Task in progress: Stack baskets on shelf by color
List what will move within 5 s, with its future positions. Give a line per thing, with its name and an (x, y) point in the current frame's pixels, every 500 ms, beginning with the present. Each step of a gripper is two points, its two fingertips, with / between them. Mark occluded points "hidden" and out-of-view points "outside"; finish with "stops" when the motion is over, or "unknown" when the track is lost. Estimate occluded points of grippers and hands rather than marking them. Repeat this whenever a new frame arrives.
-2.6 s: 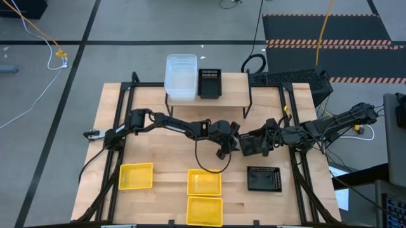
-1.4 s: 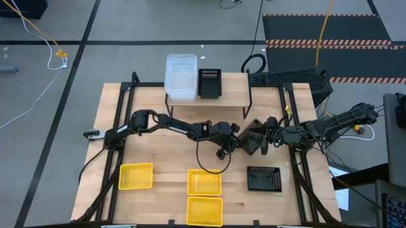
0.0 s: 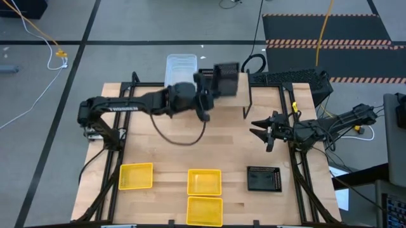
black plastic basket: (226, 80) (219, 78) (213, 77) (209, 78) (210, 82) stops
black plastic basket: (264, 179) (264, 179) (264, 179) (264, 179) (264, 179) (264, 179) (264, 179) (266, 180) (267, 178) (268, 175) (269, 172)
robot's left gripper: (220, 92)/(221, 92) (212, 80)/(213, 80) (212, 85)/(212, 86) (208, 89)/(208, 90) (210, 91)/(210, 95) (231, 131)/(229, 137) (251, 173)/(247, 177) (253, 176)/(249, 179) (254, 174)/(250, 176) stops

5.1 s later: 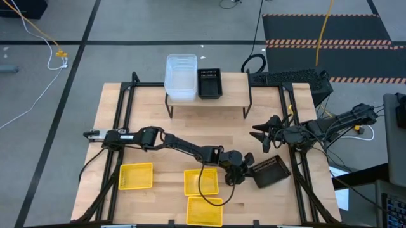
black plastic basket: (270, 172) (266, 166) (263, 161) (263, 157) (264, 158) (262, 166) (261, 171) (263, 172) (268, 176) (273, 181) (273, 181)
robot's left gripper: (253, 177)/(253, 177) (253, 168)/(253, 168) (242, 159)/(242, 159) (246, 153)/(242, 160) (248, 143)/(245, 151) (249, 152)/(246, 157) (247, 167)/(243, 170) (249, 164)/(245, 167) (251, 166)/(247, 168) (255, 173)/(251, 175) (258, 173)/(254, 175)

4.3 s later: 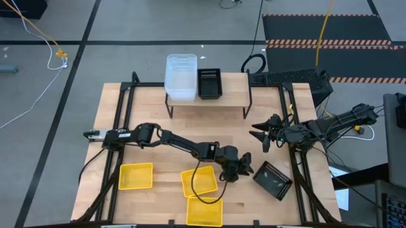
black plastic basket: (273, 181) (273, 181) (273, 181) (273, 181) (273, 181) (271, 183) (266, 177) (260, 171) (258, 167) (254, 163) (253, 160)
robot's left gripper: (253, 172)/(249, 174) (258, 172)/(254, 174) (257, 161)/(254, 165) (255, 155)/(252, 160) (253, 157)/(250, 162) (253, 157)/(250, 162) (251, 172)/(247, 175) (252, 163)/(247, 164) (249, 155)/(245, 157) (240, 154)/(235, 155) (240, 150)/(235, 152)
robot's right gripper: (250, 131)/(252, 126) (250, 132)/(252, 127) (252, 150)/(253, 145) (263, 165)/(265, 162) (272, 171)/(275, 167) (276, 178)/(278, 173) (270, 168)/(270, 168) (261, 163)/(261, 163) (260, 156)/(260, 156) (251, 151)/(251, 151) (250, 149)/(250, 149)

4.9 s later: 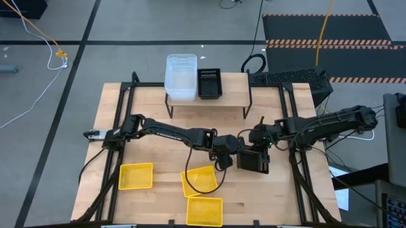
black plastic basket: (253, 160) (252, 158) (253, 158) (250, 157) (251, 141) (234, 101) (223, 76) (223, 69) (216, 74) (213, 71) (210, 80)
robot's left gripper: (240, 151)/(235, 153) (238, 148)/(233, 150) (240, 148)/(235, 150) (240, 153)/(235, 154) (235, 144)/(234, 144) (224, 116)/(224, 116) (214, 80)/(214, 80) (220, 89)/(220, 89) (216, 93)/(216, 94) (212, 86)/(212, 87) (211, 85)/(212, 91)
robot's right gripper: (251, 149)/(251, 149) (252, 147)/(252, 147) (253, 148)/(253, 148) (249, 147)/(249, 147) (247, 135)/(247, 133) (257, 106)/(259, 103) (257, 106)/(259, 103) (256, 105)/(258, 102) (251, 108)/(253, 104) stops

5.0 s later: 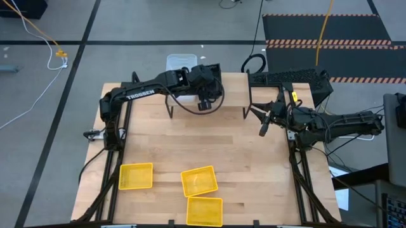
yellow plastic basket: (199, 181) (199, 181) (199, 181) (199, 181) (199, 179) (204, 166) (206, 161) (207, 161) (213, 149) (225, 120) (236, 90)
robot's left gripper: (211, 85)/(212, 91) (213, 90)/(213, 95) (201, 121)/(201, 127) (204, 162)/(203, 167) (200, 163)/(200, 168) (207, 153)/(207, 154) (205, 149)/(204, 154) (195, 170)/(191, 174) (202, 159)/(201, 160) (232, 116)/(232, 117) (239, 93)/(239, 94)
robot's right gripper: (251, 107)/(253, 104) (251, 107)/(253, 104) (249, 113)/(250, 109) (248, 115)/(249, 111) (248, 115)/(249, 111) (248, 115)/(249, 111) (248, 116)/(249, 112) (248, 115)/(249, 111) (247, 115)/(248, 111) (252, 111)/(253, 107) (252, 112)/(253, 108)

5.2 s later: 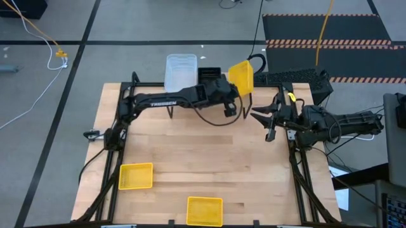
yellow plastic basket: (136, 176) (136, 176) (136, 176) (136, 176) (136, 176) (136, 176) (136, 176) (149, 172) (165, 167) (200, 142) (233, 123)
robot's left gripper: (238, 92)/(238, 93) (231, 93)/(231, 94) (231, 91)/(232, 94) (228, 98)/(229, 106) (184, 134)/(186, 138) (159, 165)/(166, 168) (149, 177)/(158, 180) (150, 177)/(151, 178) (170, 172)/(171, 173) (197, 149)/(197, 149) (222, 130)/(222, 130)
robot's right gripper: (252, 112)/(253, 108) (252, 113)/(253, 109) (252, 113)/(253, 109) (252, 113)/(252, 109) (255, 110)/(256, 106) (260, 105)/(262, 101) (253, 102)/(255, 98) (250, 97)/(253, 93) (255, 92)/(258, 88) (263, 99)/(265, 96) (262, 111)/(263, 107)

